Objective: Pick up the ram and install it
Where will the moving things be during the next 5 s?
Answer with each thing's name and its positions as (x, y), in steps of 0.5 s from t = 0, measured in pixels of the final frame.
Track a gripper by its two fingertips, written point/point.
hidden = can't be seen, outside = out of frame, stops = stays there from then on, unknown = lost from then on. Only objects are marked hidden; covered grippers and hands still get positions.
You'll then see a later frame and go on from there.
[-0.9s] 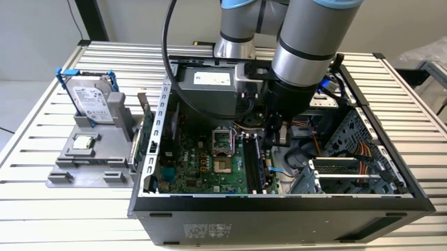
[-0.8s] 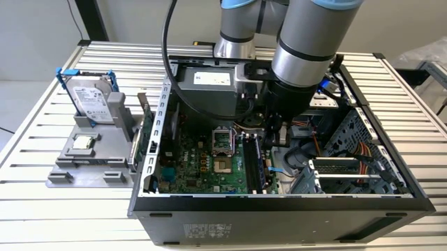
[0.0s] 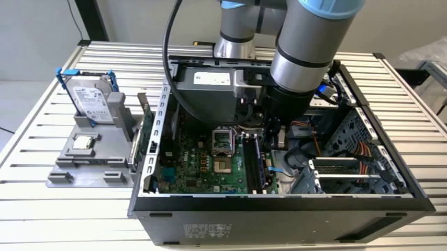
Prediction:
gripper: (265, 150)/(265, 150) (265, 150)/(265, 150) (265, 150)/(265, 150) (264, 151)/(264, 151) (264, 153)/(264, 153) (262, 155)/(262, 155) (262, 156)/(262, 156) (263, 158)/(263, 158) stops

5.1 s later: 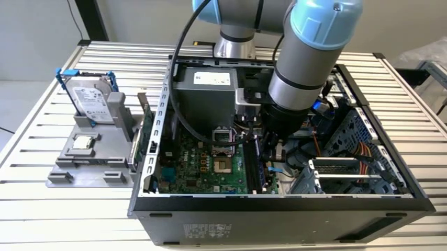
gripper: (263, 161)/(263, 161) (263, 160)/(263, 160) (265, 154)/(265, 154) (268, 148)/(268, 148) (270, 143)/(270, 143) (270, 141)/(270, 141) (270, 141)/(270, 141) (270, 141)/(270, 141) (271, 140)/(271, 140) (271, 138)/(271, 138) (272, 136)/(272, 136)

